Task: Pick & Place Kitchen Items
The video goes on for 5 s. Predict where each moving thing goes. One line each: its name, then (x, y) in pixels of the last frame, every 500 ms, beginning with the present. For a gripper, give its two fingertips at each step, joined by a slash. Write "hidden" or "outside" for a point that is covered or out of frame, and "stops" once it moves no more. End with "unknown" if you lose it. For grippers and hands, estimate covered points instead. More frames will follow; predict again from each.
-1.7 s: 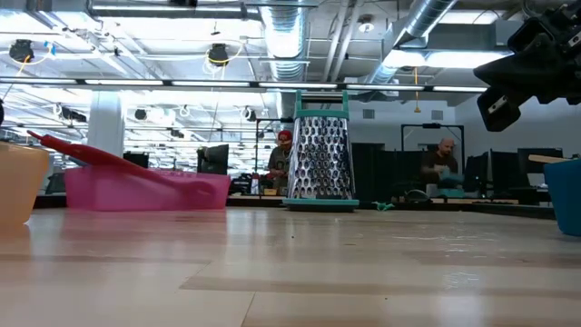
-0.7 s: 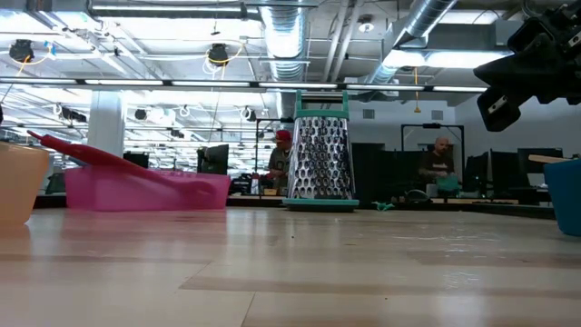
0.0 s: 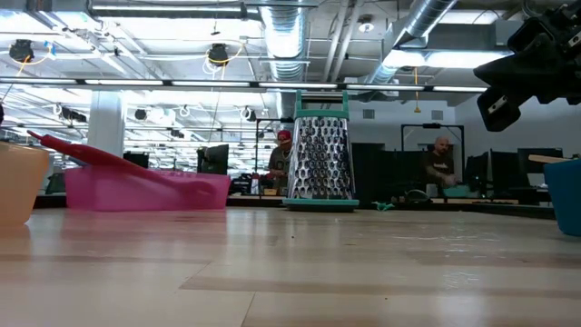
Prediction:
robot's left gripper: outside outside outside outside outside outside outside outside outside (206, 49)/(206, 48) (163, 128)/(164, 128)

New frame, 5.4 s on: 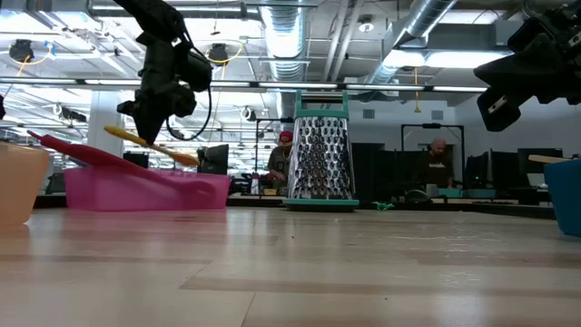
yellow kitchen utensil: (153, 146) (157, 158) (146, 165) hidden hidden hidden hidden hidden hidden hidden hidden
robot's left gripper: (150, 145)/(150, 144) (155, 157)/(155, 156) (147, 166)/(148, 166) (142, 173)/(143, 173) (151, 174)/(155, 175) (173, 110)/(179, 106) outside outside outside outside outside

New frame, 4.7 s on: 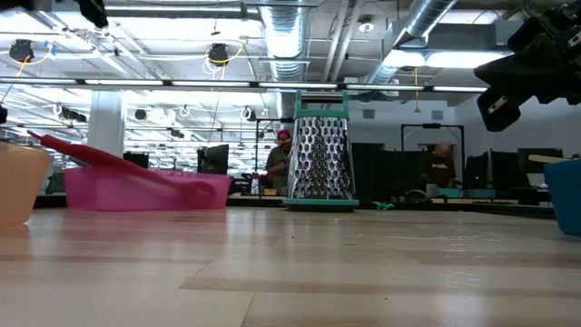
robot's left gripper: outside (134, 2)/(134, 2) (144, 38)/(144, 38) (130, 28)/(130, 28) stops

